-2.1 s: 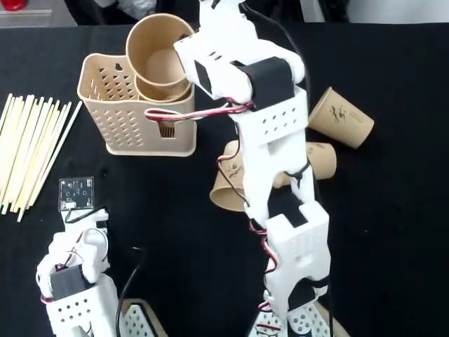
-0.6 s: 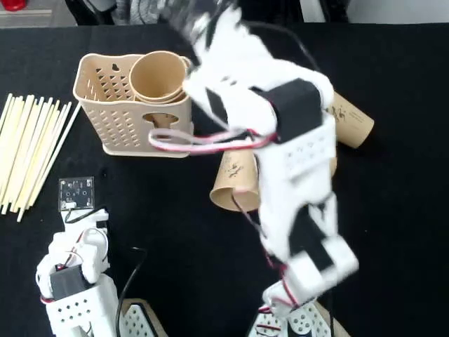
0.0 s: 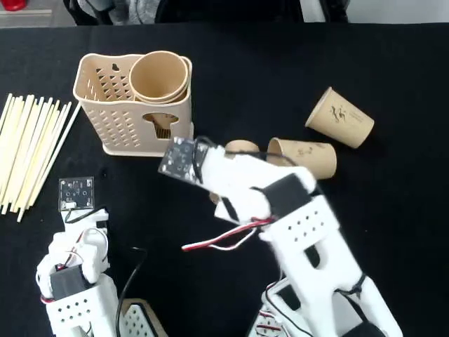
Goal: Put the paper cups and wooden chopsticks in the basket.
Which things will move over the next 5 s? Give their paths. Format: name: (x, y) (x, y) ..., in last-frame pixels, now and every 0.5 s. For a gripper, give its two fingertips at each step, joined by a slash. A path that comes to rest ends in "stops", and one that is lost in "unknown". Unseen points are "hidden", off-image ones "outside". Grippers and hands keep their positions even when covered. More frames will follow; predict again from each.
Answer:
brown paper cup: (237, 176) (237, 176) (237, 176) (237, 176) (237, 176) (237, 174) (237, 169) (238, 165) (225, 142) (192, 101) (172, 80)
right gripper: (229, 170)/(244, 160) (237, 178)/(253, 161) (255, 184)/(283, 149) (250, 186)/(280, 145) (245, 187)/(277, 141) (244, 182)/(273, 141) (247, 172)/(266, 145) (249, 161)/(260, 149) (236, 134)/(244, 127) (201, 92)/(209, 85) (181, 72)/(189, 65)

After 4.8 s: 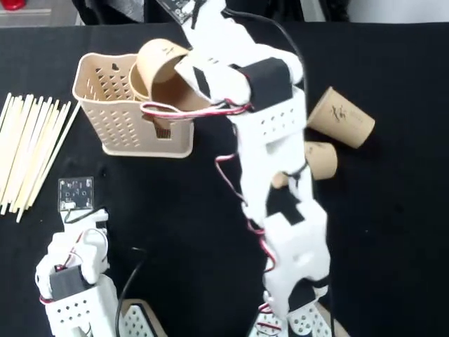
brown paper cup: (173, 79) (170, 81) (167, 81) (163, 82) (159, 82) stops
brown paper cup: (301, 161) (301, 161) hidden hidden hidden (301, 161) (301, 161) (308, 169) (279, 156) (234, 115) (175, 64)
right gripper: (182, 72)/(190, 65) (180, 73)/(188, 66) (191, 80)/(203, 72) (203, 88)/(218, 77) (214, 95)/(233, 83) (279, 142)/(302, 128) (284, 160)/(306, 142) (302, 163)/(309, 156) (288, 147)/(296, 142) (251, 104)/(261, 100) (192, 50)/(202, 47)

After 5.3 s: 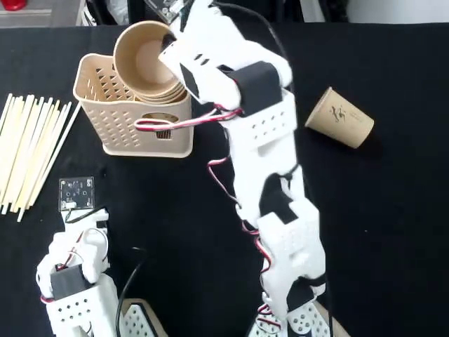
brown paper cup: (150, 61) (154, 70) (158, 78) stops
brown paper cup: (340, 118) (340, 118) (340, 118) (340, 118) (340, 118) (340, 118) (345, 126) (345, 134) (307, 114) (227, 89) (176, 60)
right gripper: (166, 46)/(176, 43) (178, 52)/(190, 47) (191, 59)/(203, 52) (321, 90)/(344, 79) (321, 105)/(348, 91) (323, 111)/(346, 97) (337, 118)/(350, 109) (347, 120)/(355, 114) (317, 96)/(326, 91) (243, 70)/(253, 64) (193, 43)/(204, 39)

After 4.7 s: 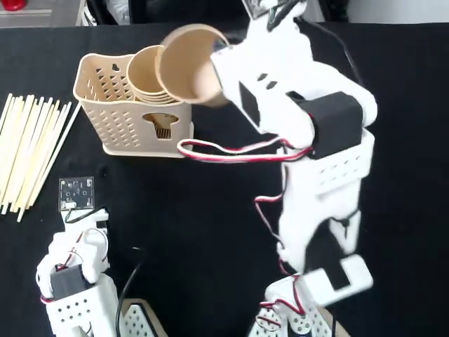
brown paper cup: (196, 67) (162, 55) (145, 54) (153, 67) (156, 72) stops
left gripper: (77, 214)/(84, 214) (77, 214)/(84, 214) (77, 214)/(84, 214) (77, 214)/(84, 214) (77, 214)/(84, 214) (76, 215)/(83, 215) (76, 215)/(83, 215) (59, 222)/(68, 222) (31, 198)/(57, 205) (23, 161)/(61, 169) (32, 138)/(72, 142)
right gripper: (215, 49)/(225, 44) (179, 39)/(189, 35) (159, 39)/(170, 35) (180, 47)/(194, 43) (214, 74)/(228, 70) (257, 112)/(269, 110) (300, 151)/(310, 149) (284, 177)/(292, 174) (271, 184)/(278, 180) stops

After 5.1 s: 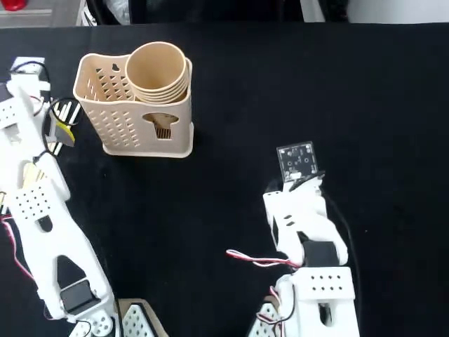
wooden chopstick: (41, 158) (41, 158) (41, 156) (44, 154) (42, 153) (30, 154) (19, 155) hidden (4, 72) (16, 74) (36, 77)
wooden chopstick: (56, 154) (54, 154) (47, 153) (51, 152) (51, 154) (46, 163) (41, 172) (66, 160) (84, 149) stops
left gripper: (34, 139)/(74, 143) (39, 136)/(65, 138) (44, 136)/(55, 137) (48, 135)/(58, 136) (43, 135)/(52, 136) (25, 134)/(32, 135) (7, 134)/(12, 134) outside (0, 66)/(4, 63) (10, 65)/(15, 61) (26, 64)/(33, 59)

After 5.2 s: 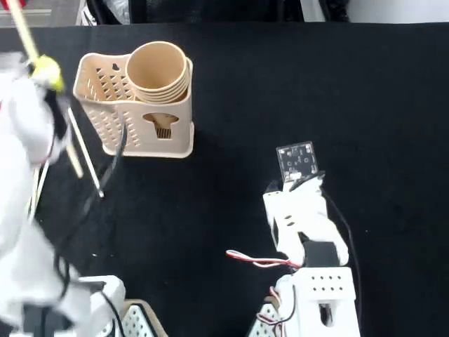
wooden chopstick: (44, 79) (37, 55) (76, 39) (104, 79) (103, 84) stops
left gripper: (32, 63)/(41, 58) (22, 42)/(32, 36) (58, 15)/(65, 12) (77, 46)/(94, 40) (18, 97)/(40, 95) (21, 125)/(44, 126) (31, 132)/(55, 134) (37, 133)/(53, 135) (31, 122)/(40, 123) (16, 106)/(23, 107) (4, 95)/(11, 95)

